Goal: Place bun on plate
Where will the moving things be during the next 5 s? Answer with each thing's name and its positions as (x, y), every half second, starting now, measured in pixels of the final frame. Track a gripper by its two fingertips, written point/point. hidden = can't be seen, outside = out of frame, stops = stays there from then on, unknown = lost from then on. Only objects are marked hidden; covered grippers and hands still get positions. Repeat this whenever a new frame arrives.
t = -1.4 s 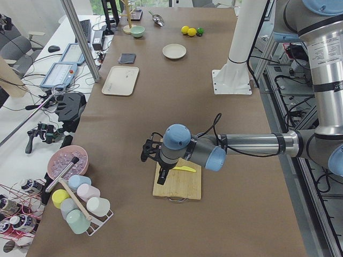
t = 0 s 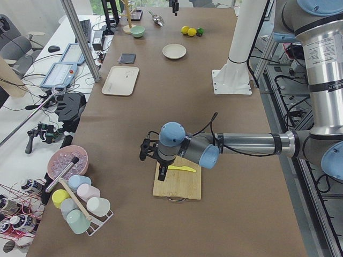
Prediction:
round cream plate: (174, 51) (174, 51) (174, 51) (174, 51) (172, 54) (168, 57) (169, 62) (173, 69) (176, 75) (177, 77) (177, 77)
left gripper: (161, 180)/(162, 176) (161, 180)/(162, 176) (161, 180)/(162, 176) (162, 180)/(163, 176) (161, 177)/(162, 173) (159, 172)/(160, 168) (161, 166)/(162, 161) (166, 159)/(167, 154) (171, 152)/(172, 146) (174, 146)/(174, 141) (175, 141)/(175, 136)
right gripper: (176, 16)/(175, 14) (173, 27)/(172, 24) (173, 35)/(172, 33) (173, 44)/(173, 42) (172, 49)/(172, 47) (169, 51)/(169, 49) (170, 56)/(170, 54) (174, 62)/(174, 59) (177, 67)/(177, 65) (178, 70)/(178, 67) (178, 70)/(178, 67)

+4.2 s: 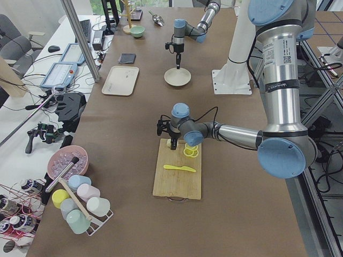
small pale bun: (171, 143) (172, 139) (171, 129) (171, 110) (177, 93) (183, 76) (182, 76) (182, 77) (182, 77) (182, 77) hidden
left gripper: (173, 149)/(174, 143) (174, 144)/(175, 139) (174, 135)/(174, 130) (174, 115)/(174, 111) (178, 97)/(180, 93) (183, 78)/(186, 76) (183, 79)/(187, 77) (182, 80)/(186, 78) (179, 78)/(182, 76) (176, 76)/(178, 74) (161, 98)/(161, 95)
right gripper: (178, 70)/(178, 67) (178, 70)/(178, 67) (176, 65)/(176, 63) (169, 53)/(170, 50) (170, 43)/(170, 41) (170, 34)/(170, 32) (171, 31)/(171, 29) (172, 28)/(172, 26) (171, 26)/(172, 24) (171, 25)/(172, 23) (170, 19)/(170, 17)

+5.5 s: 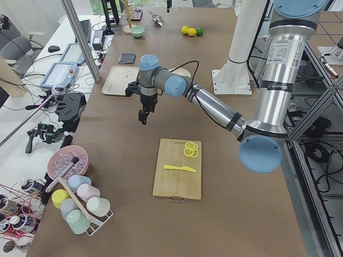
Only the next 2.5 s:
left gripper: (144, 124)/(141, 120) (143, 155)/(143, 151) (144, 177)/(145, 172) (147, 181)/(148, 176) stops

